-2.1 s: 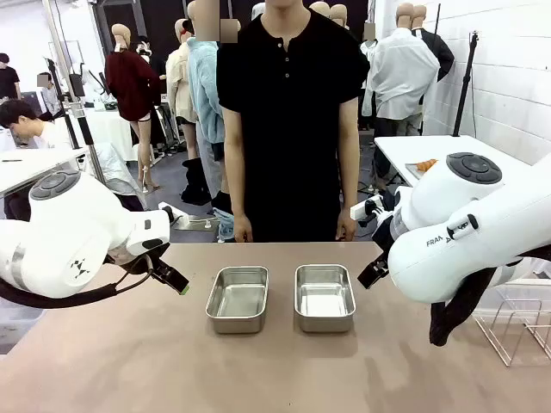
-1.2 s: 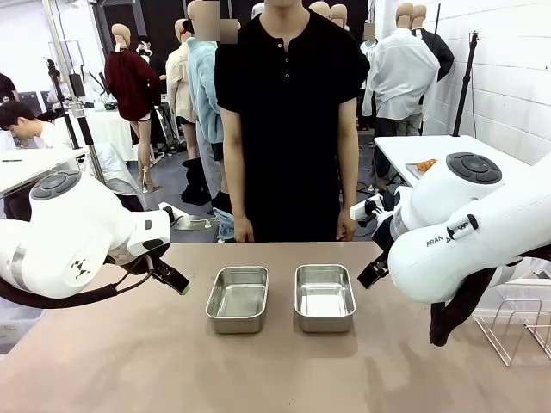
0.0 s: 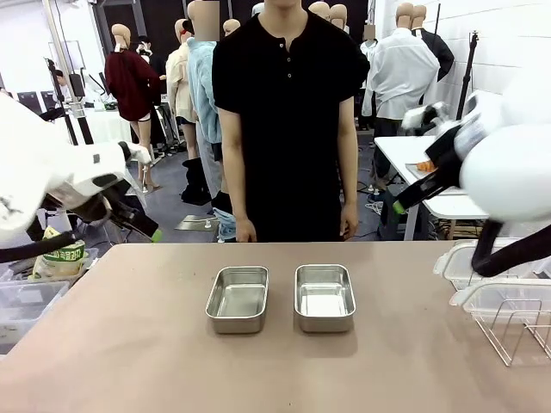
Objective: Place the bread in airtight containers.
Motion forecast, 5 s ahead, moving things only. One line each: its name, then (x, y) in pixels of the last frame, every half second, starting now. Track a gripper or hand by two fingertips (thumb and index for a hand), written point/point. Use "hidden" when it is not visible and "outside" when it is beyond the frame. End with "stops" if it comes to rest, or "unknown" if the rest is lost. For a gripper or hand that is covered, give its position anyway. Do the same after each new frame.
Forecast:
flat metal tray: (458, 179) (458, 179) (458, 179) (456, 179) (409, 182) (351, 185) (302, 190) (288, 191) (293, 192) (298, 194) (302, 196)
metal tongs: hidden (462, 181) (462, 181) (460, 181) (403, 182) (332, 183) (283, 186) (269, 188) (273, 188) (279, 189) (283, 192)
golden croissant: (433, 166) (433, 166) (433, 166) (432, 166) (392, 170) (342, 175) (302, 181) (290, 182) (293, 182) (299, 184) (302, 187)
golden croissant: (430, 164) (430, 164) (430, 164) (428, 164) (405, 169) (376, 175) (345, 180) (333, 181) (337, 181) (342, 185) (345, 188)
hand on the left: (255, 243)/(248, 250) (318, 238)/(313, 248) (424, 186)/(424, 196) (458, 187)/(458, 196) (387, 188)/(383, 196) (295, 185)/(287, 191) (239, 186)/(229, 192) (226, 188)/(215, 194) (229, 188)/(218, 194) (234, 188)/(223, 194) (239, 189)/(228, 194)
hand on the right: (342, 235)/(347, 239) (364, 198)/(371, 206) (390, 156)/(397, 158) (401, 157)/(411, 160) (395, 165)/(406, 170) (386, 173)/(396, 178) (365, 178)/(375, 183) (354, 176)/(365, 182) (358, 177)/(369, 182) (362, 183)/(373, 186) (365, 186)/(375, 187)
robot's left gripper: (157, 239)/(128, 225) (130, 205)/(101, 193) (127, 211)/(97, 200) stops
robot's right gripper: (433, 192)/(399, 207) (461, 172)/(428, 184) (456, 189)/(424, 200) stops

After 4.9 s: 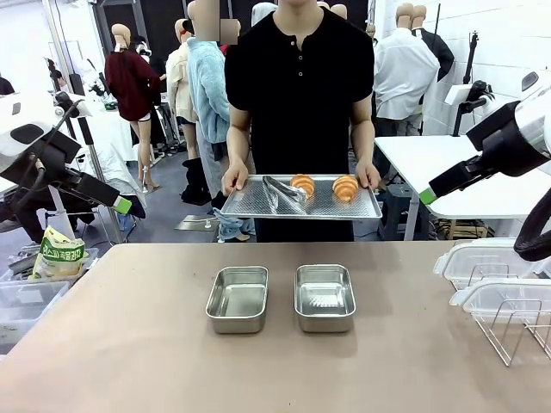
golden croissant: (302, 187) (303, 185) (300, 182) (300, 182) (300, 181) (299, 179) (297, 179) stops
golden croissant: (345, 188) (345, 186) (343, 183) (341, 182) (340, 181) (340, 179) (337, 179) stops
hand on the right: (365, 186)/(375, 188) (364, 184)/(374, 186) (361, 182)/(371, 183) (359, 181)/(369, 182) (358, 180)/(368, 182) (358, 177)/(368, 180) (353, 176)/(364, 179) outside outside outside outside
robot's left gripper: (127, 211)/(98, 199) (128, 212)/(99, 200) (164, 230)/(130, 227) (179, 252)/(141, 254) (176, 258)/(136, 260) (195, 272)/(157, 276) (214, 277)/(177, 280) (214, 285)/(178, 287) (218, 289)/(182, 292) (226, 291)/(191, 293) (228, 297)/(193, 299)
robot's right gripper: (457, 187)/(425, 199) (456, 188)/(423, 199) (420, 212)/(379, 222) (411, 253)/(370, 260) (409, 257)/(368, 263) (393, 262)/(352, 261) (388, 283)/(348, 280) (366, 290)/(329, 288) (370, 290)/(333, 290) (369, 292)/(331, 292) (370, 296)/(333, 297)

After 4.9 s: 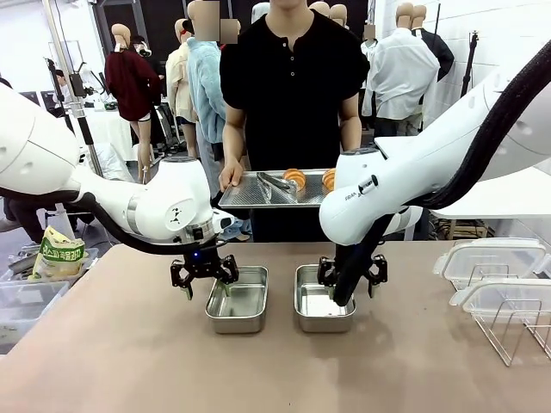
stainless steel container: (238, 299) (237, 299) (234, 299) (231, 299) (227, 289) (217, 263) (211, 248) (211, 245) stops
stainless steel container: (325, 298) (325, 298) (326, 298) (326, 299) (326, 289) (338, 260) (347, 243) (350, 242) stops
flat metal tray: (294, 188) (294, 188) (294, 188) (294, 188) (294, 188) (294, 190) (293, 194) (292, 198) (291, 202) (289, 203) (295, 206)
metal tongs: (275, 185) (275, 185) (275, 185) (275, 185) (275, 185) (275, 186) (270, 185) (260, 182) (255, 178) (266, 174) (245, 163)
golden croissant: (294, 180) (294, 180) (294, 180) (294, 180) (294, 180) (295, 181) (294, 185) (291, 189) (288, 192) (284, 191) (252, 181)
hand on the left: (234, 185)/(224, 189) (234, 185)/(224, 189) (234, 185)/(224, 189) (235, 185)/(224, 189) (235, 185)/(225, 189) (235, 186)/(225, 191) (240, 183)/(229, 190) (249, 178)/(236, 186) (257, 171)/(244, 181) (264, 164)/(255, 172) (245, 149)/(233, 158)
robot's left gripper: (228, 296)/(193, 298) (223, 300)/(197, 301) (216, 303)/(207, 303) (211, 303)/(210, 303) (207, 297)/(206, 297) (196, 267)/(194, 267) (187, 245)/(186, 245) stops
robot's right gripper: (370, 296)/(333, 297) (365, 299)/(338, 300) (355, 302)/(348, 302) (352, 301)/(350, 301) (350, 297)/(349, 297) (363, 267)/(362, 267) (379, 243)/(378, 242) stops

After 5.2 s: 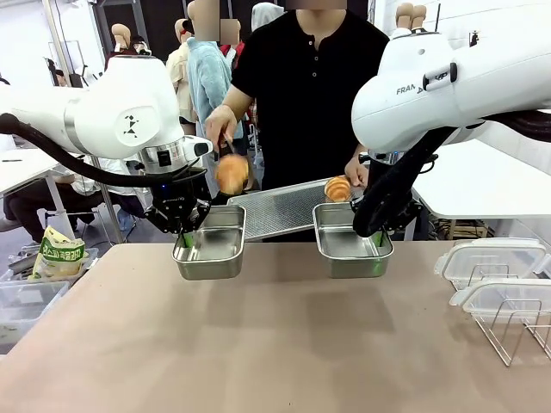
stainless steel container: (210, 243) (210, 243) (210, 243) (210, 243) (210, 243) (210, 243) (210, 243) (219, 267) (220, 296) (220, 299) (219, 302)
flat metal tray: (299, 207) (304, 208) (298, 199) (271, 188) (264, 188) (279, 187) (291, 187) (294, 190) (297, 192) stops
metal tongs: (227, 157) (228, 166) (251, 146) (254, 181) (244, 182) (261, 181) (275, 179) (278, 182) (280, 183) stops
golden croissant: (232, 175) (222, 228) (213, 244) (213, 244) (213, 244) (213, 244) (213, 244) (221, 268) (224, 298) (224, 300) (223, 303)
golden croissant: (337, 189) (343, 188) (339, 181) (312, 175) (303, 175) (320, 174) (333, 174) (337, 176) (338, 178) stops
hand on the left: (230, 141)/(216, 151) (232, 146)/(216, 151) (247, 133)/(232, 143) (250, 173)/(237, 184) (240, 176)/(227, 187) (255, 174)/(243, 186) (269, 173)/(256, 185) (274, 176)/(260, 188) (275, 177)/(262, 190) stops
hand on the right: (356, 184)/(365, 186) (360, 183)/(367, 184) (356, 177)/(363, 178) (331, 173)/(342, 175) (323, 172)/(333, 175) (339, 171)/(350, 174) (352, 172)/(362, 175) (356, 175)/(366, 177) (357, 176)/(367, 179) stops
robot's left gripper: (188, 246)/(187, 246) (188, 246)/(187, 246) (188, 246)/(187, 246) (188, 246)/(187, 246) (188, 246)/(187, 246) (188, 246)/(187, 246) (188, 247)/(187, 247) (197, 270)/(196, 270) (201, 298)/(200, 298) (201, 300)/(200, 300) (200, 303)/(199, 303)

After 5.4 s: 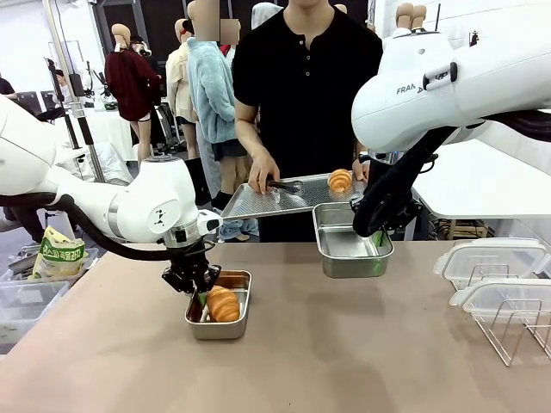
flat metal tray: (296, 195) (297, 195) (296, 195) (294, 194) (293, 194) (292, 194) (291, 194) (291, 194) (291, 195) (290, 196) (287, 201)
metal tongs: (282, 187) (282, 187) (278, 187) (276, 186) (275, 186) (274, 186) (274, 186) (275, 186) (275, 186) (278, 183) (298, 167)
golden croissant: (340, 181) (339, 181) (337, 180) (335, 180) (334, 180) (332, 181) (333, 181) (334, 181) (334, 181) (333, 181) (329, 183)
hand on the left: (276, 181)/(263, 194) (276, 181)/(263, 194) (275, 181)/(261, 194) (273, 181)/(259, 194) (271, 180)/(257, 193) (269, 180)/(257, 193) (270, 180)/(257, 193) (271, 180)/(257, 193) (271, 180)/(257, 193) (273, 175)/(262, 189) (289, 153)/(283, 172)
hand on the right: (360, 179)/(368, 182) (359, 179)/(368, 182) (357, 178)/(367, 181) (355, 178)/(365, 181) (354, 178)/(364, 181) (353, 178)/(363, 182) (354, 178)/(364, 182) (354, 178)/(365, 182) (354, 178)/(365, 182) (353, 179)/(364, 182) (348, 180)/(358, 182)
robot's left gripper: (203, 304)/(196, 304) (209, 298)/(186, 298) (214, 293)/(178, 293) (214, 294)/(179, 293) (214, 294)/(179, 293) (214, 294)/(179, 293) (210, 270)/(174, 269) (202, 234)/(161, 231) stops

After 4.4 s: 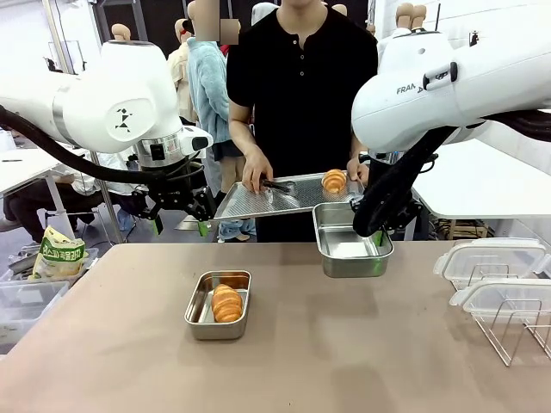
stainless steel container: (352, 240) (352, 240) (352, 240) (352, 240) (352, 240) (352, 240) (352, 240) (352, 240) (353, 247) (354, 258) (354, 275)
flat metal tray: (291, 195) (287, 200) (288, 208) (294, 210) (300, 206) (304, 204) (295, 199) (278, 193) (277, 190) (287, 187) (295, 184)
metal tongs: (275, 186) (294, 170) (305, 168) (309, 172) (313, 175) (317, 181) (295, 176) (269, 177) (270, 181) (281, 178) (290, 176)
golden croissant: (334, 181) (330, 183) (330, 184) (334, 196) (339, 213) (343, 231) (341, 239) (338, 240) (339, 247) (341, 259) (341, 277)
hand on the left: (270, 180)/(257, 193) (286, 158)/(278, 176) (292, 154)/(288, 170) (297, 155)/(290, 169) (303, 151)/(292, 166) (311, 151)/(294, 168) (285, 157)/(272, 173) (258, 167)/(248, 180) (257, 171)/(245, 182) (263, 167)/(250, 176) (256, 170)/(242, 177)
hand on the right: (354, 179)/(365, 182) (349, 180)/(359, 182) (346, 180)/(356, 181) (349, 180)/(358, 180) (354, 180)/(363, 180) (359, 180)/(367, 180) (349, 176)/(359, 176) (331, 175)/(341, 176) (331, 175)/(341, 177) (344, 174)/(354, 176) (353, 173)/(364, 175)
robot's right gripper: (381, 244)/(379, 244) (381, 244)/(379, 244) (381, 244)/(379, 244) (381, 244)/(379, 244) (381, 244)/(379, 244) (381, 244)/(379, 244) (381, 244)/(379, 244) (381, 244)/(379, 244) (381, 244)/(379, 244) (381, 247)/(380, 247) (380, 284)/(378, 284)

